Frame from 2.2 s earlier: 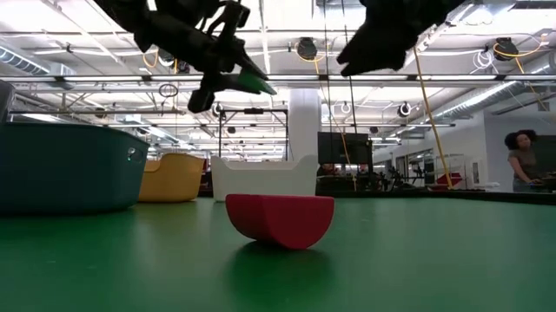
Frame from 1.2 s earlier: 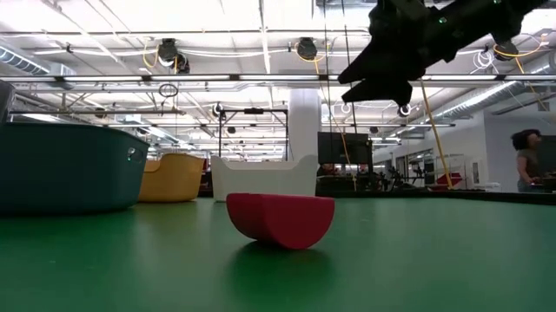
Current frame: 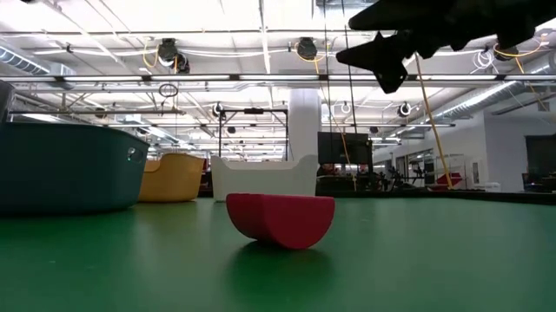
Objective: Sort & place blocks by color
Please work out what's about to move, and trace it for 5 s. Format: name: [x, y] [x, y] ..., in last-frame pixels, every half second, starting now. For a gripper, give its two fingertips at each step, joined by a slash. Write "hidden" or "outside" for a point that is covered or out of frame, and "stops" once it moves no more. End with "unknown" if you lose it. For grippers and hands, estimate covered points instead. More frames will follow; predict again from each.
red half-round block: [280, 220] [280, 220] [280, 220] [280, 220] [280, 220] [280, 220] [288, 218] [288, 180] [230, 37] [116, 37] hidden
robot's left gripper: outside outside [242, 28]/outside outside [268, 72]/[256, 31] [270, 125]/[283, 82] [281, 223]/[297, 222] [285, 227]/[290, 225] [241, 50]/[231, 28] [108, 61]/[104, 56] [77, 146]/[82, 145]
robot's right gripper: [347, 25]/[338, 57] [365, 28]/[347, 63] [363, 25]/[349, 66] stops

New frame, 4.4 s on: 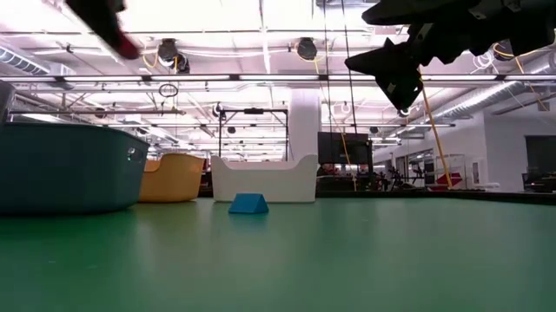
robot's left gripper: [128, 55]/[122, 47] [75, 133]/[78, 132] [75, 156]/[86, 149] [98, 126]/[120, 110] [166, 103]/[169, 89] [190, 118]/[186, 97] [234, 132]/[226, 113] [261, 172]/[252, 177] [261, 208]/[261, 215] [249, 216]/[259, 214] [220, 204]/[242, 194]

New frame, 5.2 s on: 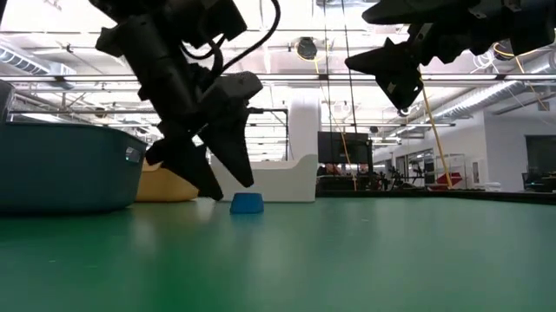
robot's left gripper: [222, 196]/[248, 183] [244, 179]/[250, 183] [254, 202]/[253, 211] [236, 217]/[233, 221] [242, 216]/[243, 216] [255, 202]/[240, 205] [274, 161]/[274, 149] [212, 160]/[245, 131] [208, 180]/[250, 156] [202, 162]/[244, 143] [214, 159]/[257, 142]

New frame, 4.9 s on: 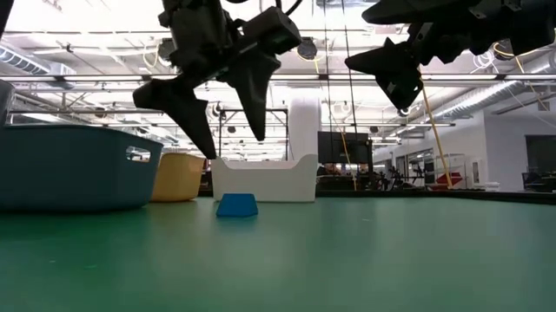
blue triangular block: [237, 205] [237, 205] [237, 205] [237, 205] [239, 196] [250, 152] [247, 103] [191, 71] [150, 99] hidden hidden
robot's left gripper: [212, 155]/[255, 138] [219, 191]/[264, 179] [221, 194]/[264, 186] [226, 199]/[266, 196] [223, 208]/[250, 209] [242, 204]/[257, 204] [252, 106]/[262, 101] [187, 69]/[192, 66] [152, 111]/[158, 106] [156, 142]/[164, 136] [151, 147]/[166, 137]

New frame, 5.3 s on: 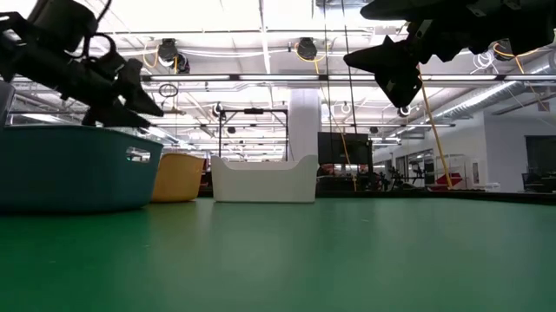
robot's left gripper: [153, 124]/[165, 114] [141, 117]/[152, 108] [139, 124]/[145, 115] [152, 124]/[153, 113] [152, 129]/[152, 120] stops
robot's right gripper: [361, 18]/[347, 60] [361, 18]/[347, 60] [361, 18]/[347, 60] [361, 18]/[347, 60] [361, 18]/[347, 60] [361, 18]/[347, 60] [361, 18]/[347, 60] [359, 7]/[344, 51] outside outside/[388, 9] [418, 12]/[406, 35]

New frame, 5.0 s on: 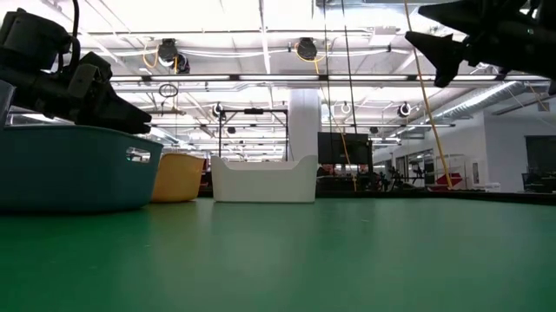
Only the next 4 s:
robot's right gripper: [418, 12]/[406, 35] [416, 28]/[407, 48] [410, 49]/[404, 64] stops

